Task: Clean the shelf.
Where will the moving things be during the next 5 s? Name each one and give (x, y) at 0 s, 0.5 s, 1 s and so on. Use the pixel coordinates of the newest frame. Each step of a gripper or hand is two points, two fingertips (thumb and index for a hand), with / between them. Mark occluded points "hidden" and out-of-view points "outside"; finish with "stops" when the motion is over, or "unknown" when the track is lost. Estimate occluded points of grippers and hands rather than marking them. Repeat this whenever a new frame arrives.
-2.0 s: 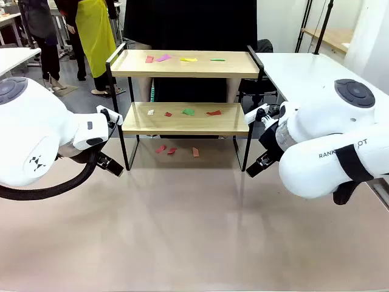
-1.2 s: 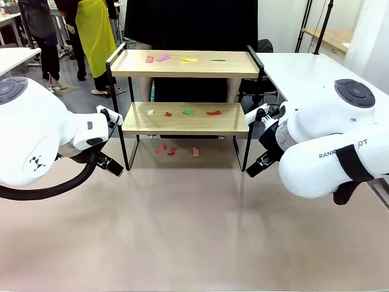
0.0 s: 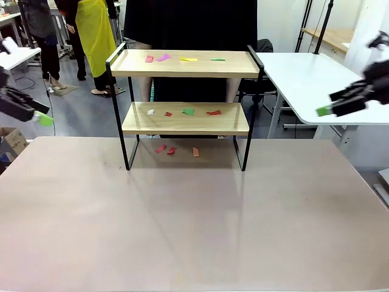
teal microfiber duster: (154, 105) (154, 105) (154, 105) (154, 105) (154, 105) (154, 105) (154, 105) (154, 105) (126, 87) (112, 74) (112, 77)
hand on the left: outside outside outside outside outside outside outside outside (115, 86)/(118, 97) (97, 70)/(93, 82) (96, 75)/(92, 86)
robot's left gripper: (55, 133)/(52, 122) (44, 140)/(49, 128) (39, 138)/(43, 126) (32, 128)/(40, 117) (31, 130)/(41, 117) (31, 132)/(43, 118) (33, 134)/(45, 120) stops
robot's right gripper: (321, 108)/(307, 119) (352, 116)/(344, 127) (346, 112)/(337, 124) (355, 95)/(349, 106) (347, 108)/(344, 118) (352, 104)/(349, 114) stops

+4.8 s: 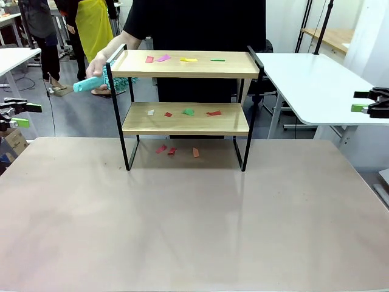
teal microfiber duster: (112, 77) (111, 77) (110, 78) (108, 78) (107, 78) (106, 78) (105, 78) (103, 78) stops
hand on the left: (97, 75)/(92, 86) (96, 75)/(91, 86) (94, 76)/(90, 88) (92, 78)/(89, 90) (91, 79)/(88, 92) (90, 81)/(88, 92) (88, 81)/(87, 93) stops
robot's left gripper: (33, 135)/(45, 121) (33, 135)/(45, 121) (32, 122)/(42, 108) (44, 67)/(41, 61) (66, 71)/(49, 65) (65, 74)/(45, 69) (71, 83)/(48, 77) (82, 98)/(57, 91) (85, 110)/(61, 104) (84, 105)/(69, 102) (83, 108)/(74, 106)

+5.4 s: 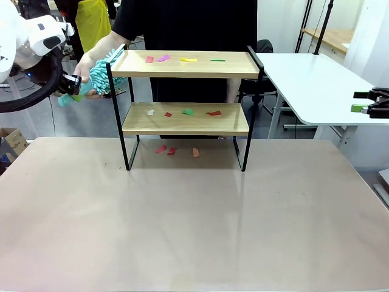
teal microfiber duster: (100, 77) (97, 78) (97, 79) (81, 76) (62, 72) (39, 78) (30, 129) (32, 143) (35, 146) stops
robot's left gripper: (80, 109)/(76, 109) (79, 109)/(75, 109) (80, 111)/(76, 110) (80, 111)/(76, 110) (38, 89)/(34, 88) outside outside outside stops

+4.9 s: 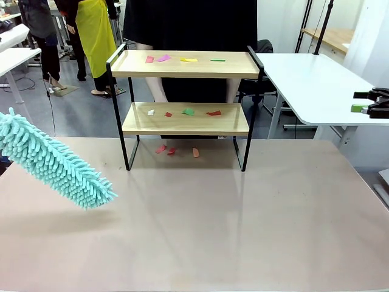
teal microfiber duster: (35, 146) (35, 146) (35, 146) (36, 145) (81, 141) (138, 142) (178, 148) (188, 163) (192, 160) (197, 155) (203, 150)
robot's left gripper: outside outside outside outside outside/(1, 109) (86, 125)/(87, 122) (113, 148)/(113, 145) (124, 167)/(124, 164) (129, 166)/(129, 163) (149, 164)/(147, 162) (176, 160)/(172, 159)

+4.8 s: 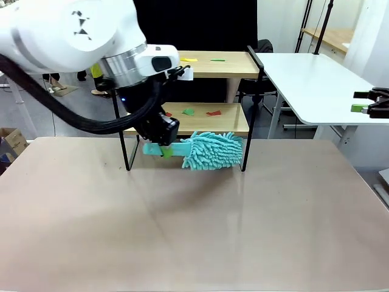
teal microfiber duster: (201, 150) (207, 149) (214, 150) (215, 151) (220, 151) (224, 152) (226, 156) (224, 159) (216, 161) (197, 166) (172, 170)
robot's left gripper: (164, 160)/(161, 159) (187, 161)/(183, 160) (196, 164)/(192, 163) (206, 169)/(202, 169) (222, 174)/(218, 174) (229, 173)/(225, 173) (232, 180)/(228, 180) (230, 185)/(226, 185) (223, 188)/(219, 188) (204, 198)/(200, 199) (177, 207)/(173, 207)

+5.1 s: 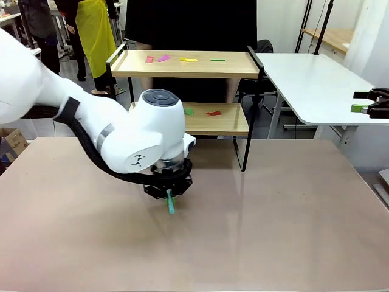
teal microfiber duster: (166, 171) (140, 173) (136, 171) (135, 173) (126, 167) (133, 158) (149, 154) (165, 150) (185, 154) (181, 159) (159, 173)
robot's left gripper: (170, 208)/(166, 208) (144, 210)/(139, 211) (136, 209)/(132, 210) (136, 212)/(131, 212) (126, 207)/(121, 207) (122, 191)/(117, 191) (131, 183)/(127, 181) (133, 173)/(130, 170) (134, 174)/(132, 171) (137, 176)/(135, 173) (100, 176)/(101, 173)

